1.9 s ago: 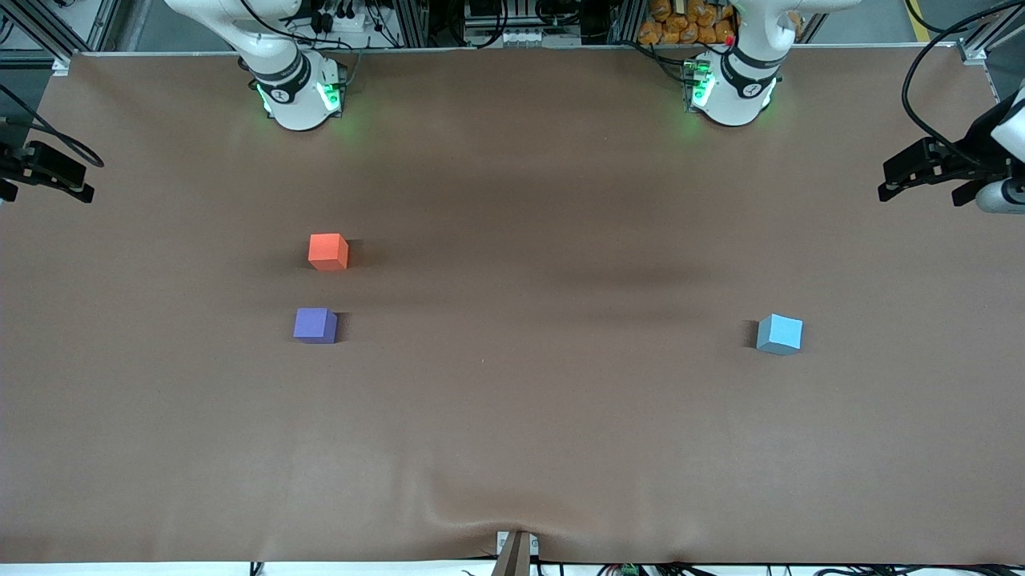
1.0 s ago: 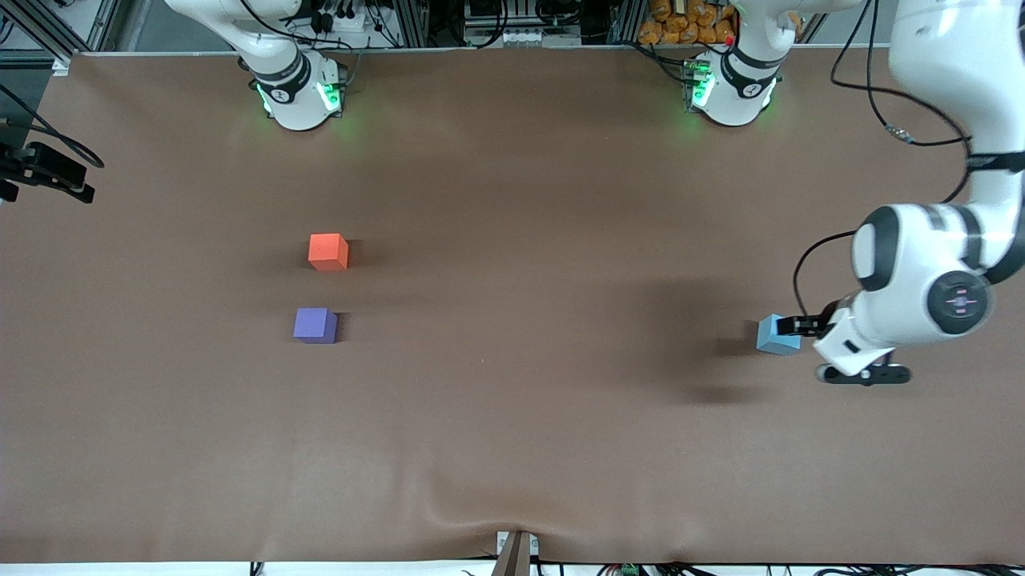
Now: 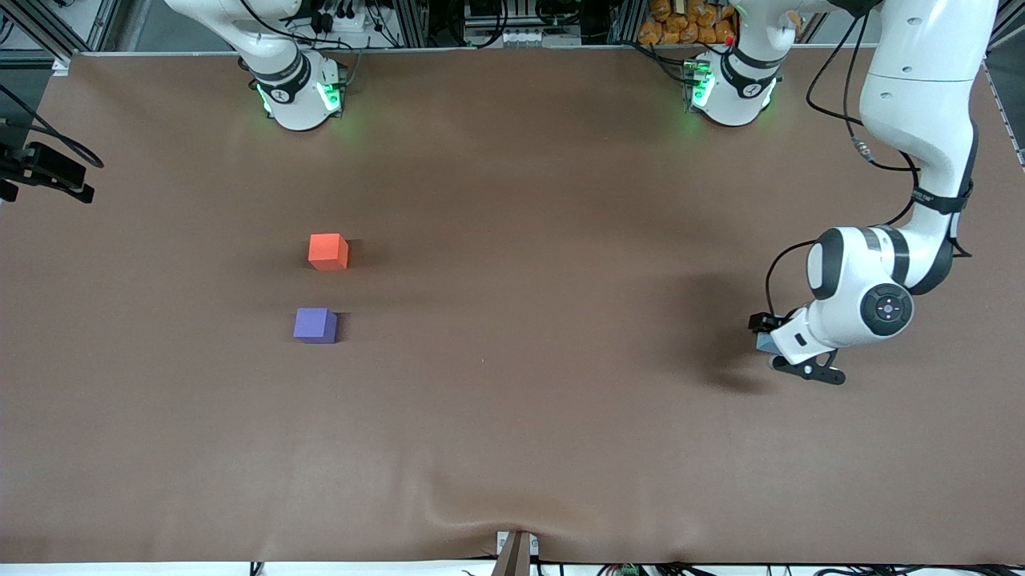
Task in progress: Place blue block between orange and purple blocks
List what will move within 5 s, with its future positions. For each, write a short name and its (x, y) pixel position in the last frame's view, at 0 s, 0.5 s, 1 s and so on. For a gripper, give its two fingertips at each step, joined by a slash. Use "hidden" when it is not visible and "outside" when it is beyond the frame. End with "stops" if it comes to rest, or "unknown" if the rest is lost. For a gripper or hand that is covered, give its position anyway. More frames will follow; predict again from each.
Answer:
light blue block: (780, 334) hidden hidden hidden hidden (501, 270) stops
robot's left gripper: (755, 330)/(794, 339) (702, 328)/(728, 334) (545, 283)/(571, 282) (482, 270)/(513, 268) (535, 294)/(583, 288) (696, 297)/(749, 303) (806, 278)/(857, 294) (753, 245)/(804, 258) (799, 235)/(862, 247) (859, 203)/(930, 211) (847, 187)/(918, 196)
robot's right gripper: (18, 195)/(89, 197) (18, 195)/(89, 197) (18, 195)/(89, 197) (18, 195)/(89, 197) (18, 195)/(89, 197) (22, 196)/(93, 197) (42, 211)/(109, 212) (100, 222)/(162, 220) (162, 214)/(221, 219) (264, 221)/(319, 228) (349, 240)/(402, 246)

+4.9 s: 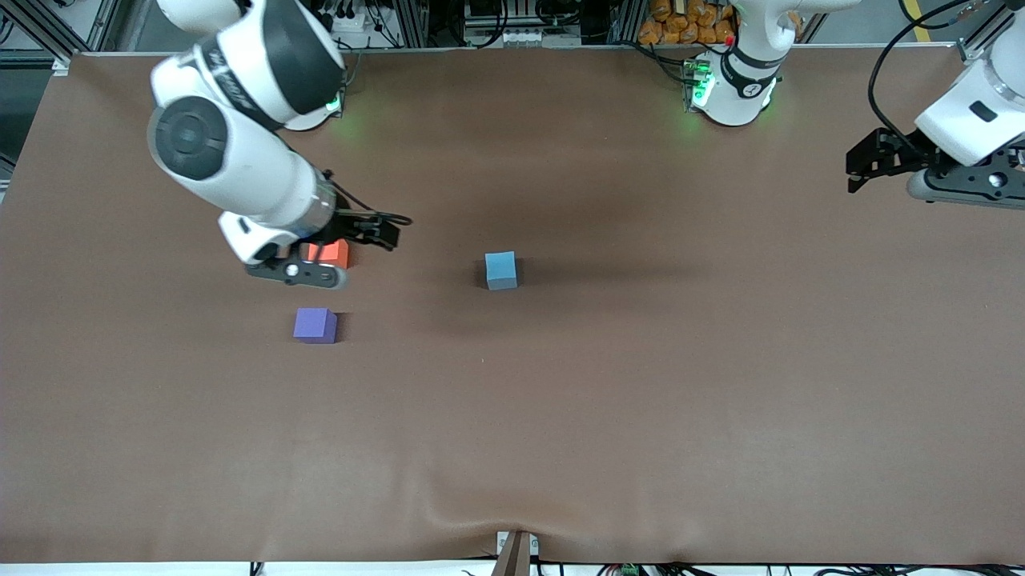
light blue block: (501, 270) (501, 270) (501, 270) (501, 270) (501, 270) (501, 270) (500, 272) (482, 280) (410, 286) (340, 294) (302, 290)
robot's left gripper: (852, 188)/(924, 196) (836, 185)/(907, 190) (843, 183)/(912, 184) (835, 182)/(902, 183) (846, 186)/(914, 188) (858, 181)/(928, 187) (851, 182)/(921, 189) (824, 177)/(894, 187) stops
robot's right gripper: (337, 238)/(390, 245) (394, 265)/(444, 270) (445, 266)/(491, 270) (472, 267)/(515, 269) (478, 270)/(521, 272) (480, 269)/(521, 272) (490, 273)/(518, 274) (475, 278)/(501, 280) (388, 280)/(415, 282) (323, 296)/(351, 299) (283, 291)/(309, 293)

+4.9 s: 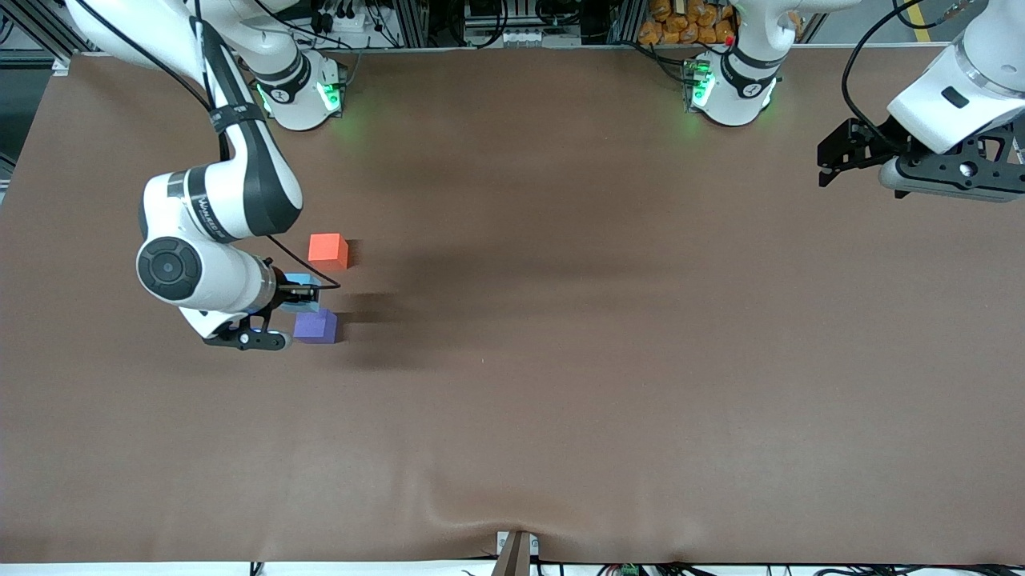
light blue block: (300, 293) (309, 282) (316, 280) stops
robot's left gripper: (823, 182)/(893, 192) (821, 182)/(890, 192) (846, 194)/(914, 193) (848, 193)/(916, 191) (848, 193)/(916, 191) (842, 193)/(910, 192) stops
robot's right gripper: (282, 294)/(308, 296) (292, 282)/(317, 284) (299, 281)/(323, 283) (303, 282)/(326, 283) (305, 284)/(328, 284) (306, 285)/(329, 285) (308, 287)/(331, 287) (296, 284)/(337, 285) (259, 288)/(306, 292) (150, 292)/(200, 303) (82, 279)/(139, 293)

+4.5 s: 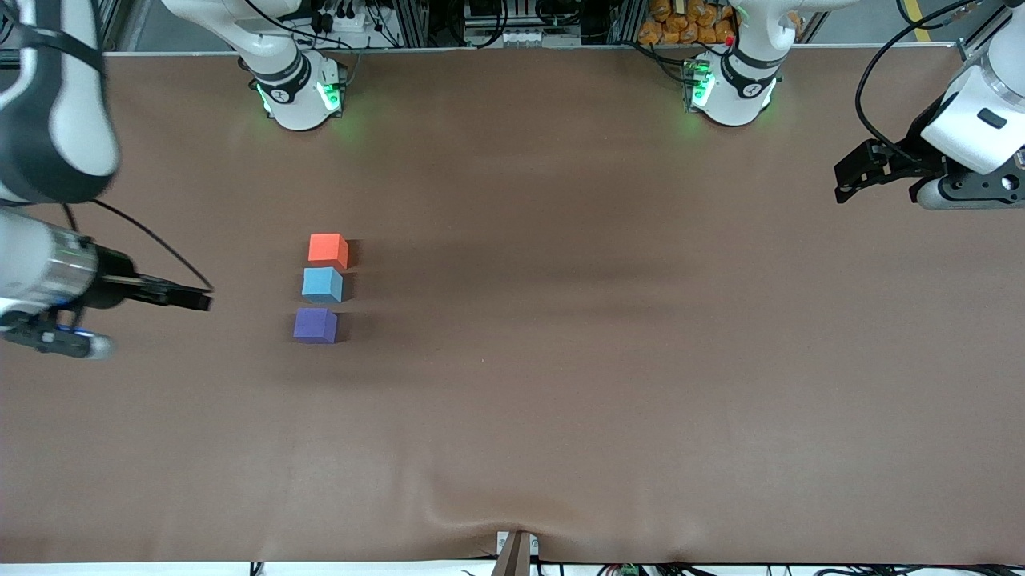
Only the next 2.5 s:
robot's right gripper: (157, 293)/(206, 304) (89, 281)/(144, 295) (23, 225)/(97, 237) outside/(73, 207) (15, 182)/(85, 194) (27, 184)/(94, 193)

